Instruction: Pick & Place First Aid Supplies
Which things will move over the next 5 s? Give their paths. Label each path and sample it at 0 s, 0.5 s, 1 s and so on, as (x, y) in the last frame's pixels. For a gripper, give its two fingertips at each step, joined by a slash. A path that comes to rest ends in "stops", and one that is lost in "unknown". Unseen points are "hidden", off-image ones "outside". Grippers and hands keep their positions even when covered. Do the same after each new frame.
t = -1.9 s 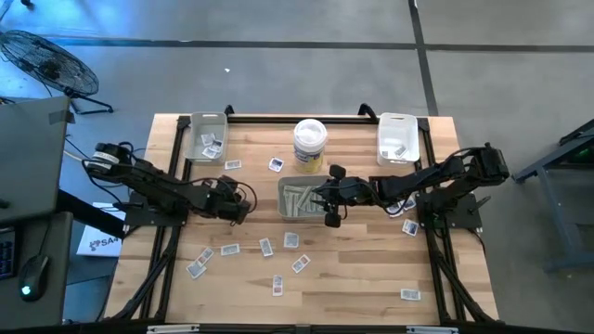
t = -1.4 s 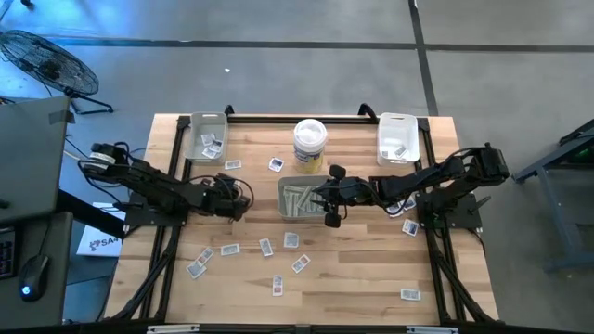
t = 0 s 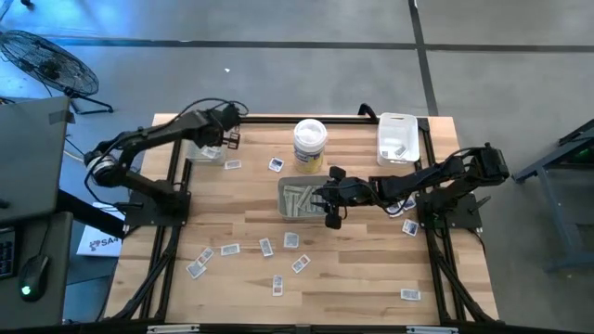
square blue and white packet: (276, 164) (276, 164) (276, 164) (276, 164) hidden hidden hidden hidden hidden hidden (211, 148)
robot's left gripper: (213, 137)/(213, 137) (213, 140)/(215, 141) (222, 133)/(229, 136) (262, 161)/(268, 165) (268, 161)/(274, 163) (269, 164)/(275, 165) (269, 163)/(271, 163) (268, 155)/(268, 155) (215, 133)/(215, 133) (204, 138)/(204, 138) (204, 140)/(210, 141)

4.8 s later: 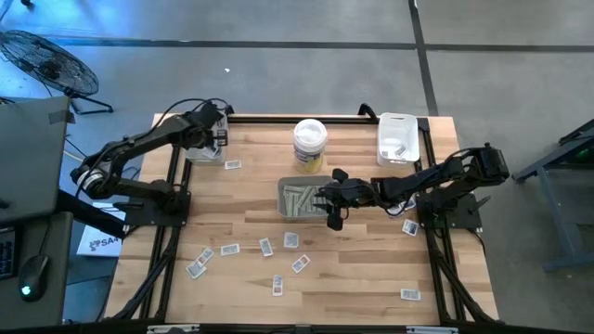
narrow white sachet: (205, 256) (205, 256) (205, 256) hidden hidden hidden hidden hidden hidden (213, 242) (213, 242)
robot's left gripper: (202, 140)/(206, 140) (227, 149)/(232, 151) (237, 214)/(239, 220) (200, 264)/(203, 270) (193, 278)/(197, 283) (191, 271)/(195, 276) (183, 263)/(187, 268) (186, 264)/(187, 264) (194, 261)/(194, 261) (225, 221)/(225, 221) (228, 160)/(228, 160)

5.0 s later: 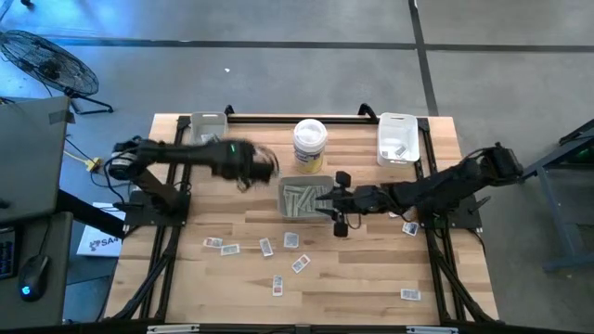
robot's left gripper: (228, 160)/(228, 160) (210, 138)/(210, 138) (205, 146)/(206, 146) (216, 138)/(222, 140) (243, 156)/(249, 160) (233, 156)/(239, 158) (234, 161)/(234, 161) (246, 181)/(246, 181) (245, 191)/(246, 192) (250, 193)/(252, 194) (244, 193)/(249, 195)
robot's right gripper: (314, 209)/(315, 200) (322, 224)/(321, 215) stops

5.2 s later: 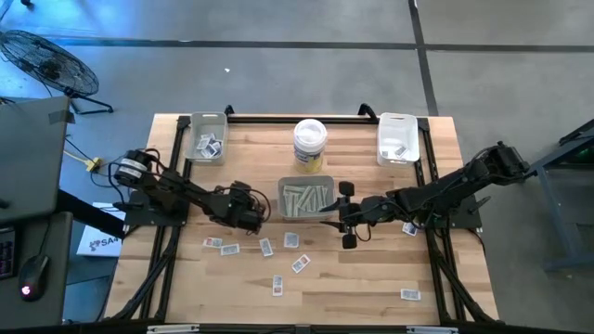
robot's left gripper: (243, 193)/(248, 195) (243, 193)/(244, 193) (252, 194)/(252, 194) (238, 187)/(241, 188) (232, 186)/(240, 189) (231, 184)/(238, 187) (233, 188)/(240, 190) (236, 188)/(237, 189) (253, 189)/(253, 189) (270, 203)/(270, 203) (277, 221)/(277, 221)
robot's right gripper: (320, 222)/(320, 212) (320, 222)/(320, 212) (320, 222)/(320, 212) (320, 222)/(320, 213) (320, 222)/(320, 213) (320, 222)/(320, 212) (320, 222)/(320, 212) (320, 222)/(320, 212) (320, 222)/(320, 213) (300, 241)/(297, 234) (282, 235)/(280, 231)

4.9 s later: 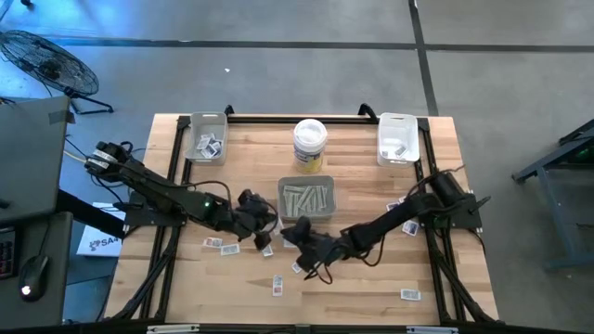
narrow white sachet: (278, 226) (280, 231) (286, 228) (336, 194) hidden hidden hidden hidden (388, 147) stops
robot's left gripper: (276, 217)/(276, 217) (280, 222)/(280, 222) (278, 217)/(279, 221) (265, 215)/(267, 225) stops
robot's right gripper: (284, 236)/(281, 231) (280, 234)/(280, 233) (282, 239)/(282, 239) (335, 194)/(335, 194) (385, 137)/(385, 137) (392, 137)/(392, 137) (396, 139)/(400, 135) (375, 159)/(379, 154) (392, 205)/(395, 200) (393, 212)/(397, 204) (393, 217)/(396, 210)

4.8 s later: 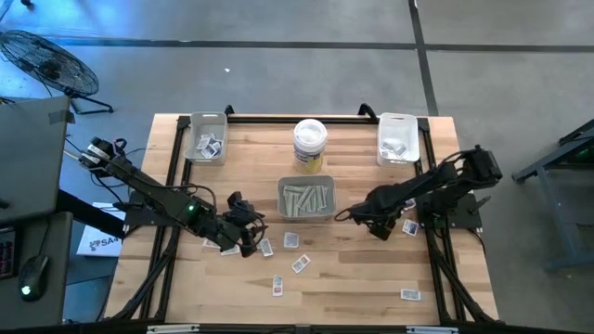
square blue and white packet: hidden hidden hidden hidden hidden (343, 259) (341, 258) (338, 258) (314, 244) hidden (213, 146)
robot's left gripper: (265, 217)/(268, 227) (265, 217)/(268, 226) (266, 217)/(269, 227) (269, 217)/(272, 226) (297, 239)/(297, 251) (326, 240)/(324, 259) (337, 247)/(331, 267) (335, 255)/(333, 261) (325, 258)/(325, 258) (250, 179)/(250, 179) (206, 143)/(206, 143)
robot's right gripper: (392, 217)/(396, 210) (393, 215)/(395, 211) (395, 210)/(395, 210) (393, 218)/(393, 218) (358, 249)/(358, 249) (351, 266)/(351, 266) (349, 265)/(349, 265) (346, 263)/(346, 263) (341, 264)/(337, 256) (340, 264)/(333, 250) (340, 264)/(333, 250)

